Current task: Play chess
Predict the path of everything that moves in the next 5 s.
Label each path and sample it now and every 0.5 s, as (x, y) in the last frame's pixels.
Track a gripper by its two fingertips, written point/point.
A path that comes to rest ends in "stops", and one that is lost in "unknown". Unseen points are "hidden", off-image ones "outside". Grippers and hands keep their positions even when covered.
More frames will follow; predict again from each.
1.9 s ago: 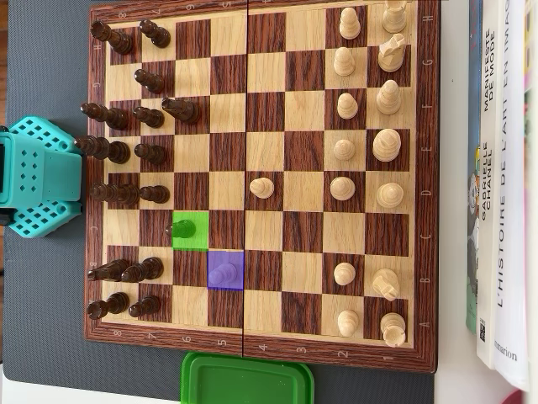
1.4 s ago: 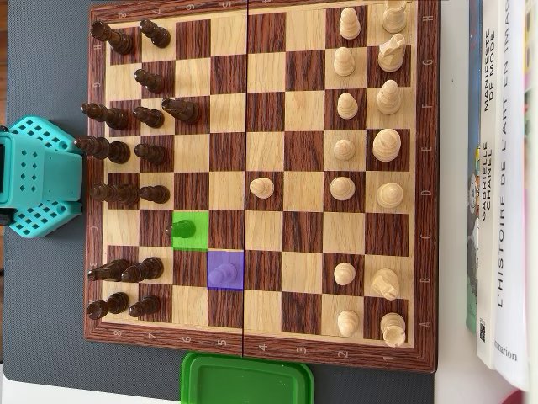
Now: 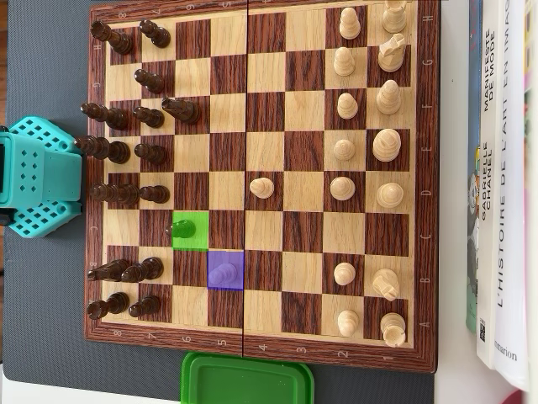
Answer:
gripper: outside outside (11, 210)/outside (146, 218)/(136, 258) (176, 213)/(170, 244) (138, 208)/(134, 238) (148, 207)/(145, 235) (160, 204)/(159, 230) (176, 205)/(175, 230) (174, 209)/(172, 234) (181, 217)/(180, 242)

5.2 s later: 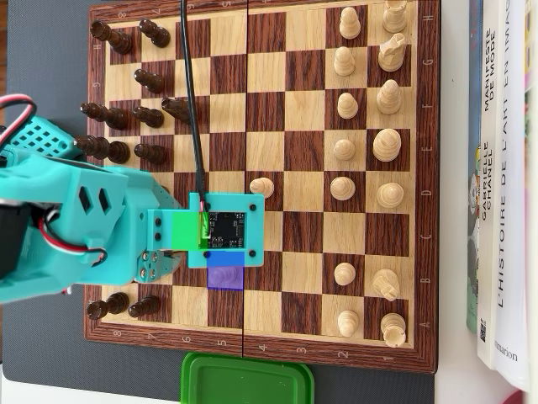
black pawn: hidden hidden hidden hidden (145, 332) (182, 362) (227, 392) (256, 394) (283, 399) stops
gripper: (180, 217)/(179, 241) (179, 216)/(178, 239) (179, 217)/(179, 222) (158, 217)/(158, 222) (135, 301)/(134, 306) (189, 367)/(188, 372) (218, 389)/(217, 394) (219, 389)/outside (192, 361)/(192, 367) (179, 264)/(179, 274) (195, 241)/(194, 261)

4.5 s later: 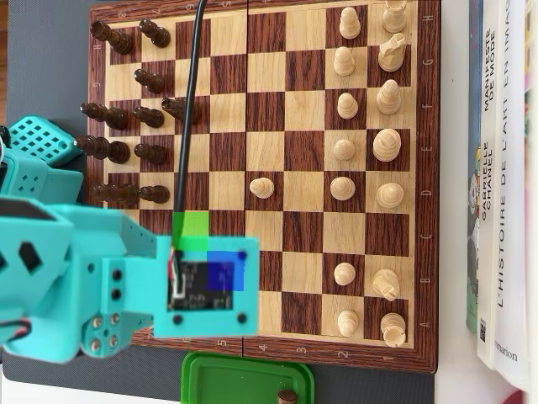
gripper: (179, 264)/(179, 274) (195, 241)/(194, 261) (208, 265)/(207, 283) (215, 268)/(214, 286) (218, 264)/(217, 282) (222, 266)/(222, 284) (222, 267)/(222, 273) (222, 267)/(221, 272) (222, 268)/(221, 272) (195, 247)/(195, 252) (180, 220)/(180, 224)

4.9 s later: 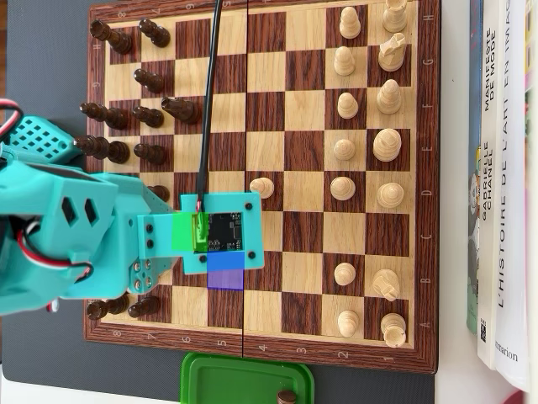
gripper: (177, 225)/(177, 230) (181, 218)/(181, 223) (184, 219)/(184, 223) (185, 218)/(186, 229) (186, 218)/(187, 240) (189, 214)/(190, 237) (180, 217)/(180, 242) (139, 209)/(136, 241) (103, 167)/(96, 207) (40, 90)/(27, 144) outside

